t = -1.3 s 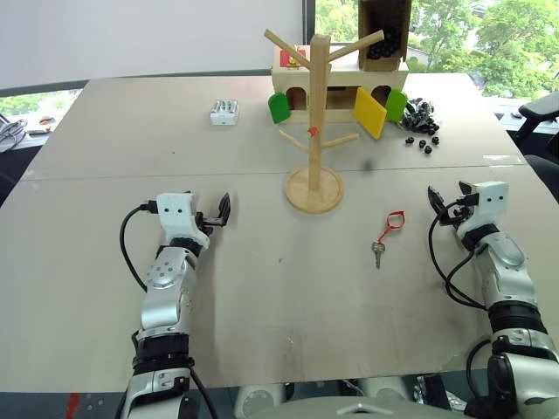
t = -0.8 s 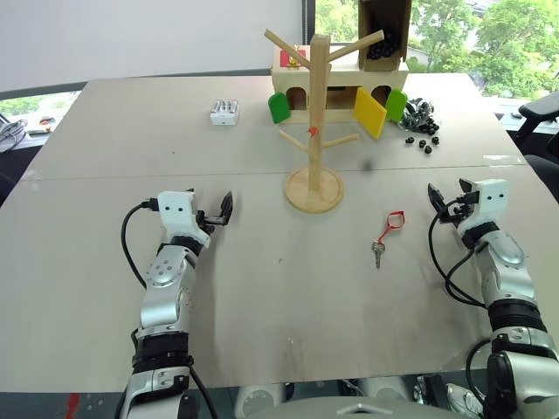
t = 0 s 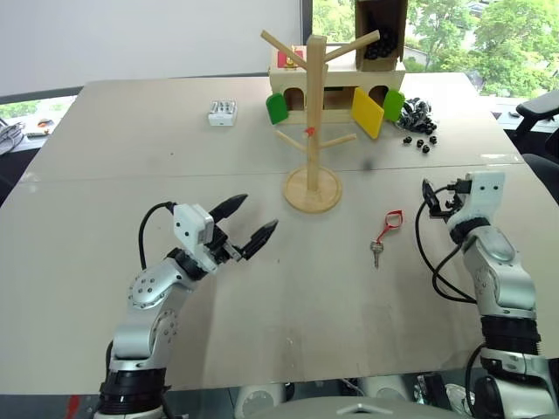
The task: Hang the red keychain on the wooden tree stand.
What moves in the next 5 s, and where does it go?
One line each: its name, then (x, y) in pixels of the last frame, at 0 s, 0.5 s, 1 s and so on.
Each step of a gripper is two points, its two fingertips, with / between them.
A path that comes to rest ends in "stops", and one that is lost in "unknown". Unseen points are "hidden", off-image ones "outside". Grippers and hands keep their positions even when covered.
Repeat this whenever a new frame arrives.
red keychain with key: (387, 237) (387, 237) (387, 237) (387, 237) (387, 237) (383, 235) (402, 177) (363, 149) (320, 144) (308, 151) (308, 154)
left gripper: (248, 195)/(279, 219) (270, 211)/(294, 244) (285, 218)/(305, 257) (284, 219)/(305, 256) (283, 218)/(303, 256) (279, 217)/(299, 254) (276, 193)/(303, 230) (271, 168)/(300, 203) (265, 156)/(296, 188) (263, 156)/(295, 189) (258, 150)/(292, 183)
right gripper: (425, 179)/(459, 179) (399, 194)/(436, 195) (376, 218)/(414, 219) (370, 227)/(404, 228) (366, 225)/(394, 228) (376, 230)/(387, 229) (398, 180)/(405, 176) (366, 150)/(373, 144) (329, 144)/(335, 135) (316, 152)/(321, 144) (323, 144)/(343, 125)

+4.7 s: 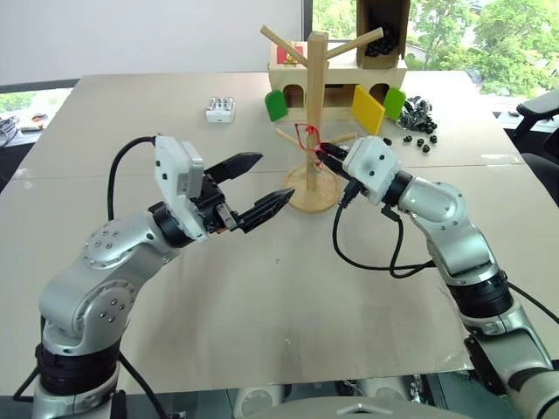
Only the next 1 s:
left gripper: (263, 155)/(295, 189) (255, 147)/(290, 179) (198, 164)/(241, 166)
right gripper: (315, 152)/(320, 144) (328, 138)/(359, 113) (403, 162)/(434, 157)

